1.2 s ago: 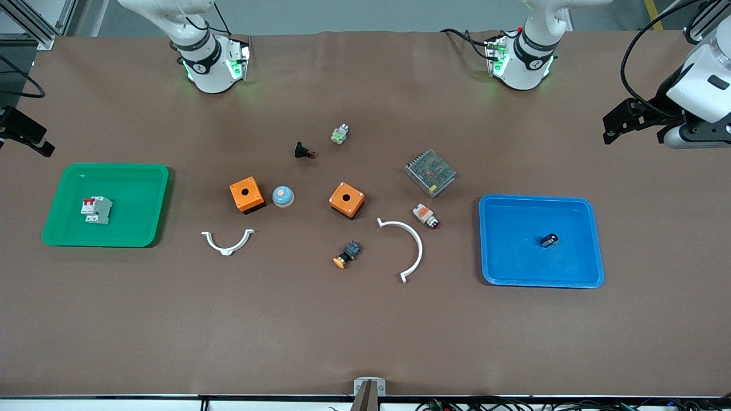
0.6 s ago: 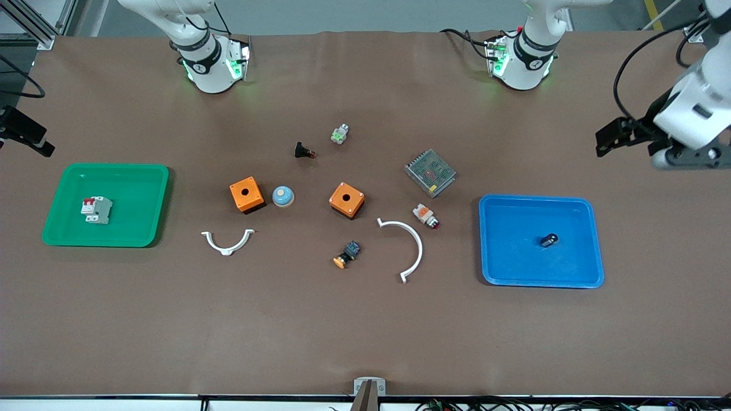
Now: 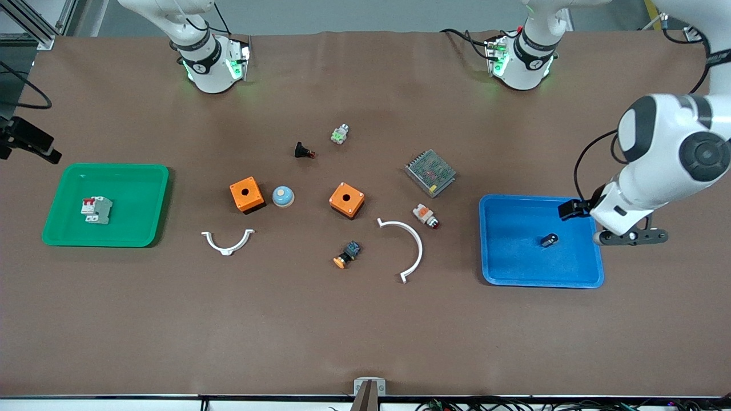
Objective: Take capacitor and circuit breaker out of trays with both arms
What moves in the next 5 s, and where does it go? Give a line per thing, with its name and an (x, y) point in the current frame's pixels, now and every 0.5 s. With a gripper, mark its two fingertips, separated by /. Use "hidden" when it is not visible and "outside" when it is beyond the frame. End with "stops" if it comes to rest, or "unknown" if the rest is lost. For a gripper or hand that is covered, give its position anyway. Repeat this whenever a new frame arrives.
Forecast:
small black capacitor: (549, 240) (549, 240) (549, 240) (539, 238) (522, 234) hidden hidden hidden hidden (394, 191) (394, 191)
white and red circuit breaker: (97, 210) (97, 210) (97, 210) (97, 210) (97, 210) (97, 210) (97, 210) (91, 208) (95, 207) (181, 211) (245, 232)
robot's left gripper: (564, 217)/(601, 216) (541, 235)/(571, 233) (537, 238)/(559, 237) (543, 242)/(554, 241) (513, 231)/(525, 231) (428, 207)/(439, 205) (389, 190)/(400, 188) (385, 190)/(396, 187) (400, 216)/(430, 206) (498, 244)/(535, 234) (575, 220)/(621, 216)
robot's right gripper: (10, 155)/(57, 159) (15, 181)/(56, 183) (17, 209)/(54, 209) (52, 209)/(82, 210) (72, 203)/(100, 204) (73, 206)/(95, 207) (86, 204)/(99, 205) (87, 204)/(99, 204) (76, 201)/(90, 202) (168, 205)/(184, 205) (239, 227)/(252, 227)

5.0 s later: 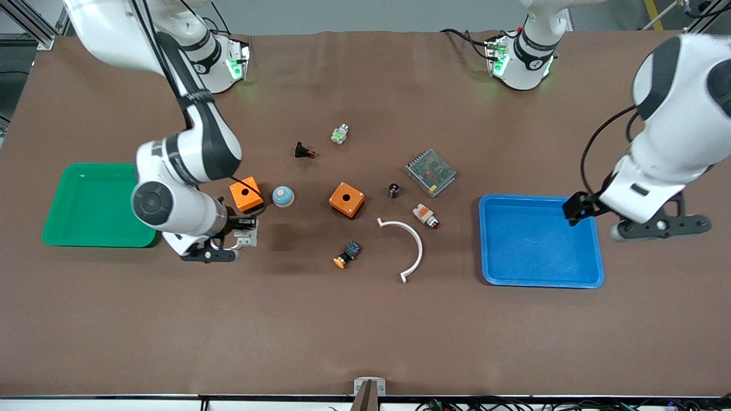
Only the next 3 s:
white and red circuit breaker: (244, 232) (253, 236) (261, 241) (268, 244) stops
robot's left gripper: (571, 223)/(617, 219) (600, 172)/(648, 170) (606, 150)/(654, 149) stops
robot's right gripper: (236, 226)/(249, 226) (258, 236)/(271, 237) (258, 239)/(273, 240) (223, 217)/(256, 221) (111, 168)/(147, 172) (58, 157)/(98, 161) (29, 157)/(72, 162)

